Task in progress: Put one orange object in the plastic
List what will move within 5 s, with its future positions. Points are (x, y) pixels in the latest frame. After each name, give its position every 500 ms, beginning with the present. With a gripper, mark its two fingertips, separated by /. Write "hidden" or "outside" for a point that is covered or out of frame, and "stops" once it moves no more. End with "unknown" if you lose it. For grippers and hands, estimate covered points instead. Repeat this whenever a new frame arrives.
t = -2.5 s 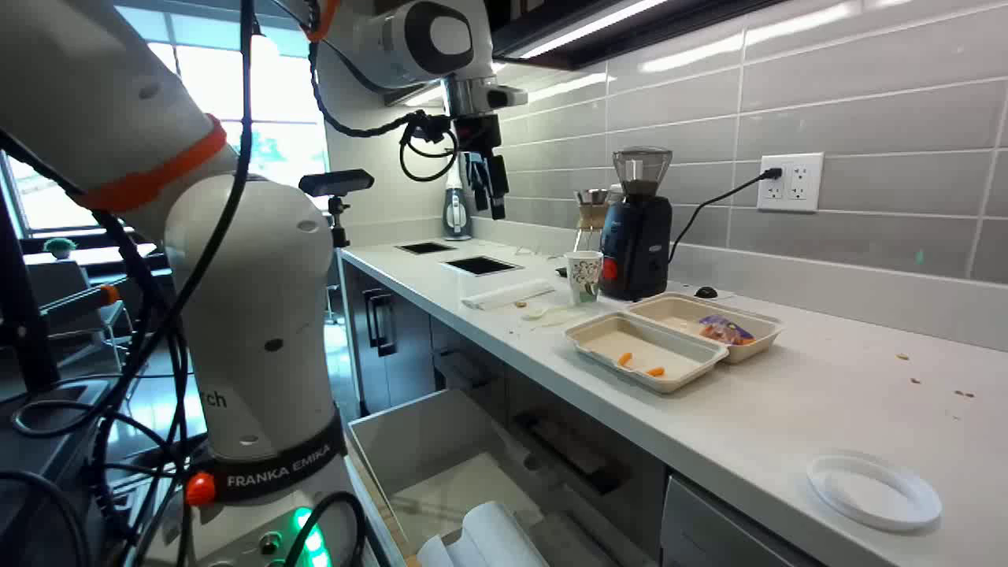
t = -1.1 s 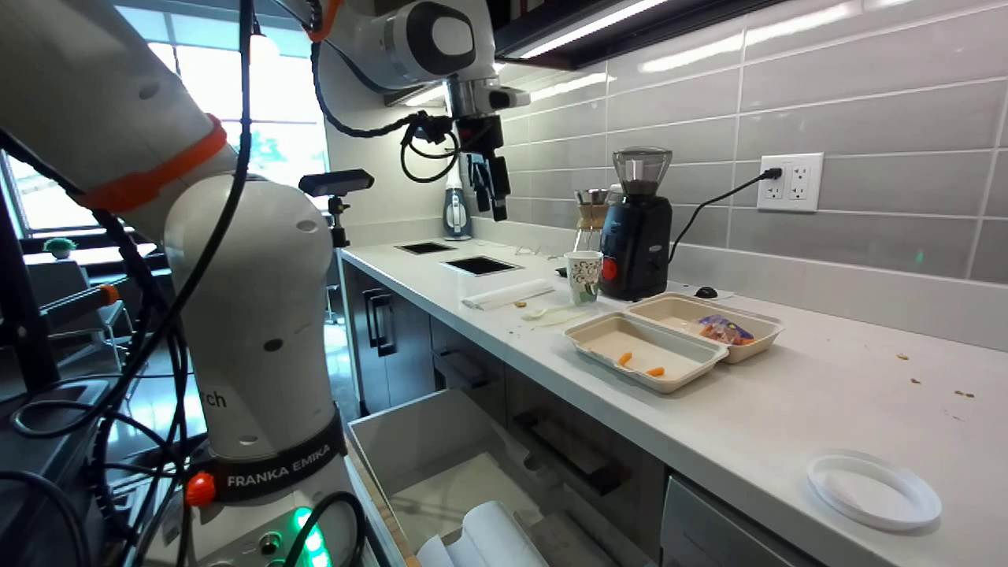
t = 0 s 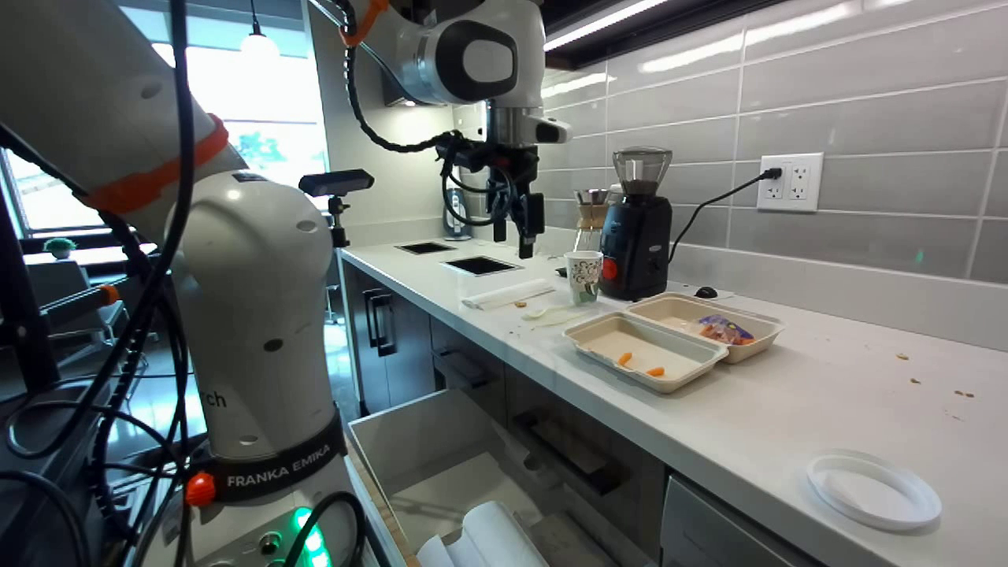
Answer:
gripper: (527, 258)/(502, 243) (528, 262)/(502, 247) (532, 262)/(506, 248) (589, 259)/(551, 259) (615, 268)/(573, 268) (610, 274)/(568, 273) (605, 298)/(560, 293) (612, 329)/(566, 322) (626, 344)/(579, 334) (638, 341)/(591, 332) (639, 347)/(598, 339)

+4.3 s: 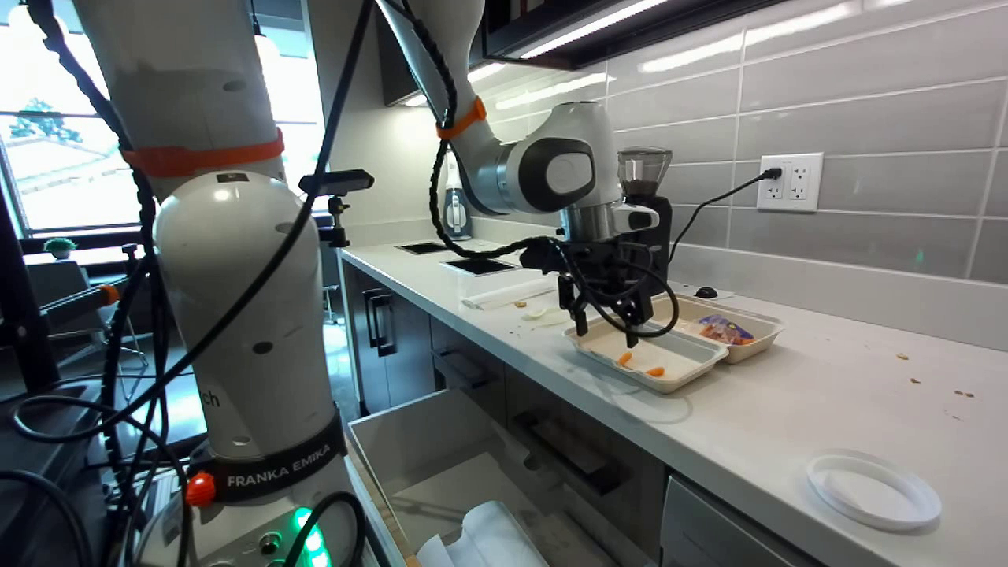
orange snack piece: (625, 359) (625, 359) (625, 359) (625, 359) (625, 359) (625, 360) (630, 352) (649, 328) (674, 307) (678, 315) (687, 315)
gripper: (631, 344)/(584, 335) (641, 342)/(595, 334) (636, 350)/(601, 343) (639, 351)/(607, 345) (638, 355)/(612, 350) (634, 357)/(620, 354) (630, 356)/(625, 355) (669, 313)/(663, 312) (683, 298)/(677, 299) (686, 315)/(680, 314) (695, 307)/(689, 307)

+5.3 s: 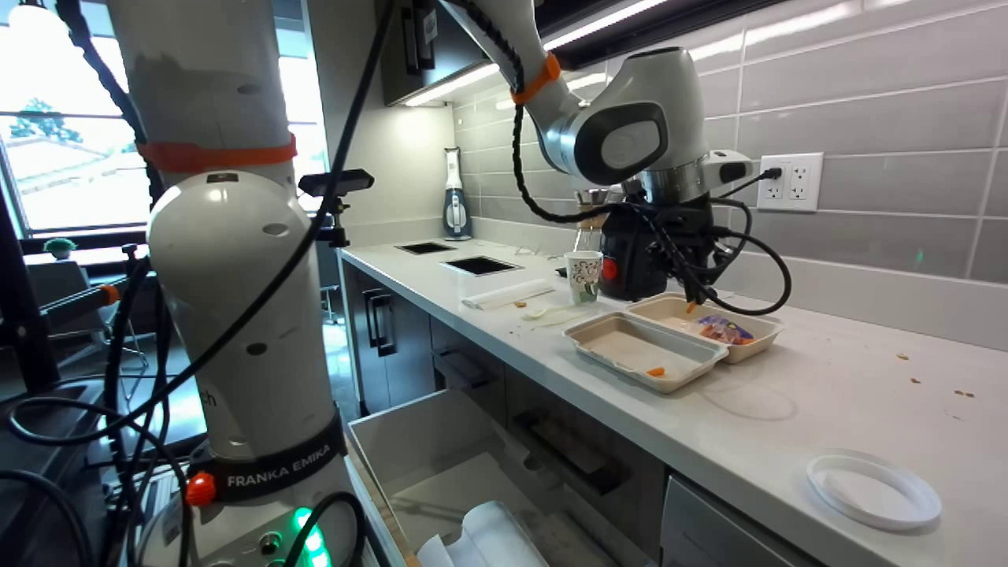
orange snack piece: (690, 309) (687, 313) (688, 320) (699, 322) (705, 319) (702, 324) (701, 332) (700, 329) stops
gripper: (700, 301)/(694, 300) (700, 298)/(694, 296) (694, 318)/(689, 316) (710, 318)/(704, 316) (711, 314)/(705, 312) (712, 322)/(706, 321) (708, 331)/(702, 329) (709, 325)/(703, 324) (706, 321)/(700, 319) stops

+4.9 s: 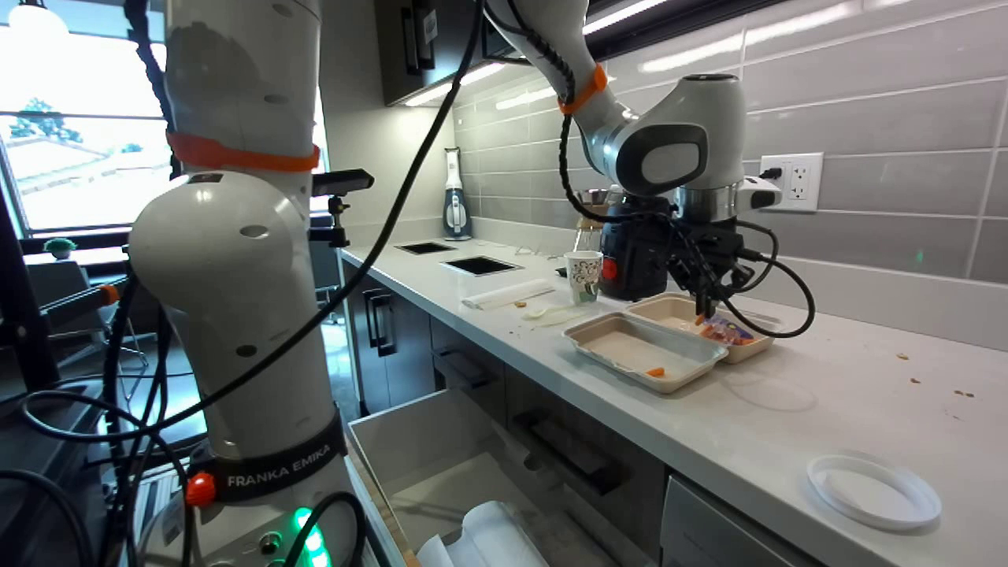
orange snack piece: (699, 320) (699, 327) (704, 330) (708, 332) (709, 332) (710, 331) (717, 328) (727, 331) (736, 331) stops
gripper: (708, 316)/(702, 314) (707, 322)/(701, 320) (715, 327)/(709, 326) (719, 328)/(713, 326) (717, 328)/(711, 326) (713, 328)/(707, 326) (722, 323)/(715, 322) (737, 320)/(705, 313) (750, 310)/(702, 301) (737, 308)/(719, 305) (727, 304)/(722, 303)

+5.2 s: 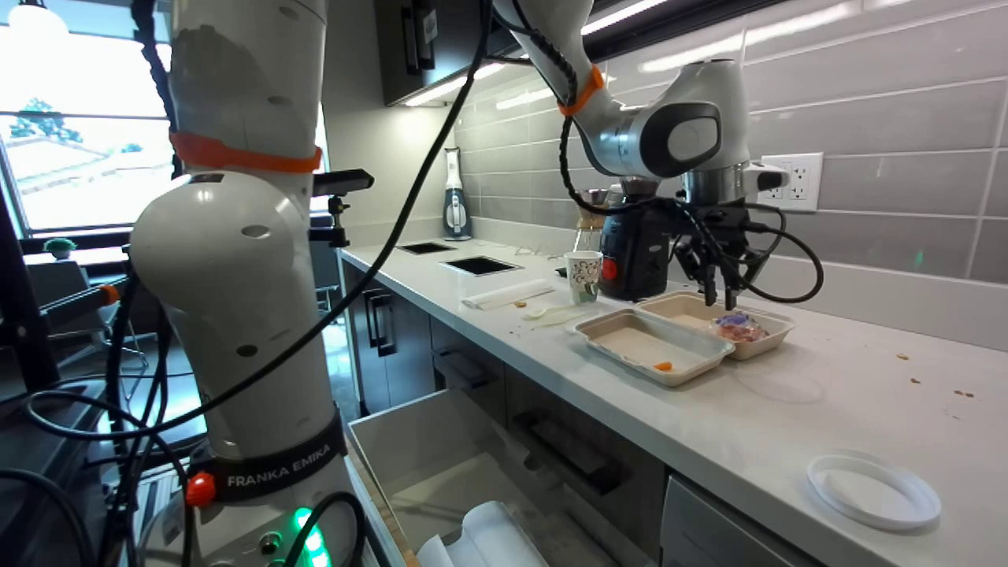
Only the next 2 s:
gripper: (730, 308)/(712, 305) (740, 309)/(690, 299) (730, 295)/(674, 284) (705, 264)/(650, 256) (679, 248)/(626, 240)

